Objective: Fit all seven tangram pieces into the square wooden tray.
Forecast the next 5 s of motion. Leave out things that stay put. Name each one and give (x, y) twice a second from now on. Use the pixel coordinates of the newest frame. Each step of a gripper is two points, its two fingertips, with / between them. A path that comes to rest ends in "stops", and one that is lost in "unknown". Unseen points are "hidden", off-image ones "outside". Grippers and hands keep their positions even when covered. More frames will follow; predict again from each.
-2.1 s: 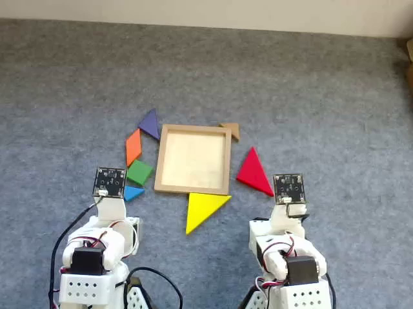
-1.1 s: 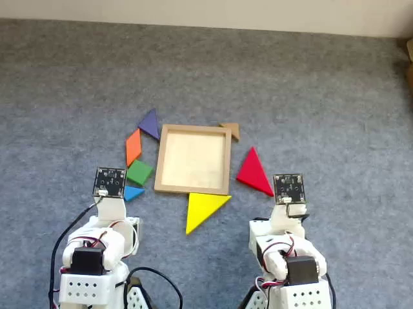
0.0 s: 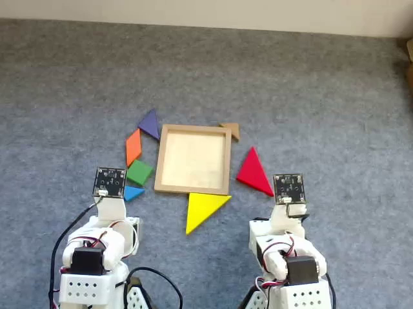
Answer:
right gripper: (272, 228)/(276, 228) (285, 216)/(289, 216) (298, 204)/(303, 205) (293, 188)/(297, 189) (262, 179)/(267, 179) (243, 175)/(254, 171) (237, 174)/(259, 167) (236, 174)/(264, 165) (237, 172)/(266, 165) (239, 175)/(265, 167) (241, 176)/(264, 168)

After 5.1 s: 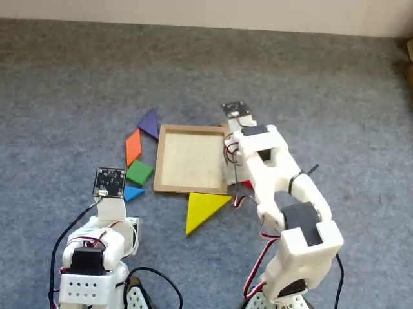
red triangle: (256, 174) (252, 164) (250, 162) (249, 160) (247, 159) (246, 159) (247, 159) (249, 160) (250, 161) stops
right gripper: (241, 176)/(264, 169) (245, 168)/(267, 162) (244, 167)/(267, 164) (239, 154)/(266, 153) (234, 149)/(262, 151) (233, 150)/(261, 152) (233, 151)/(261, 152) (234, 153)/(261, 153) (236, 157)/(262, 155) (237, 160)/(263, 157) (237, 160)/(264, 158)

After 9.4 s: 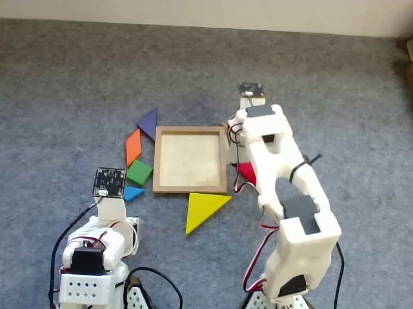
red triangle: (254, 164) (253, 164) (253, 164) (252, 165) (252, 165) (250, 164) (244, 163) (237, 161) (228, 160) (218, 158) (214, 159)
right gripper: (238, 164)/(264, 162) (237, 164)/(264, 162) (236, 165)/(263, 163) (234, 166)/(261, 165) (234, 165)/(261, 165) (233, 165)/(259, 164) (227, 164)/(253, 162) (221, 164)/(246, 161) (211, 162)/(237, 159) (200, 160)/(227, 157) (196, 161)/(223, 158)

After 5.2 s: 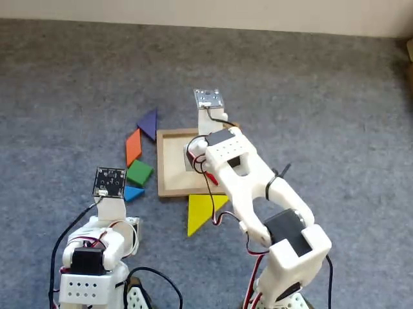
yellow triangle: (203, 209) (203, 209) (203, 209) (203, 209) (203, 209) (203, 210) (214, 212) (227, 215) (228, 218) (231, 217) (235, 213)
right gripper: (196, 163)/(223, 160) (196, 165)/(222, 154) (201, 170)/(226, 158) (205, 174)/(229, 162) (195, 194)/(218, 181) (188, 209)/(210, 194) (207, 208)/(230, 196) (226, 210)/(248, 200) (223, 218)/(246, 208) (220, 222)/(245, 211) (220, 221)/(245, 210)

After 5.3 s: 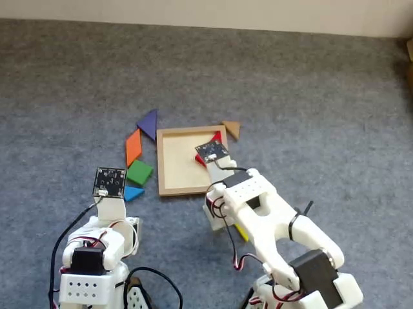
right gripper: (220, 221)/(245, 210) (222, 218)/(247, 208) (223, 214)/(248, 205) (225, 211)/(250, 203) (228, 212)/(250, 201) (231, 214)/(251, 200) (234, 215)/(251, 198) (236, 217)/(250, 199) (235, 220)/(250, 201) (235, 223)/(251, 204) (235, 226)/(251, 207)

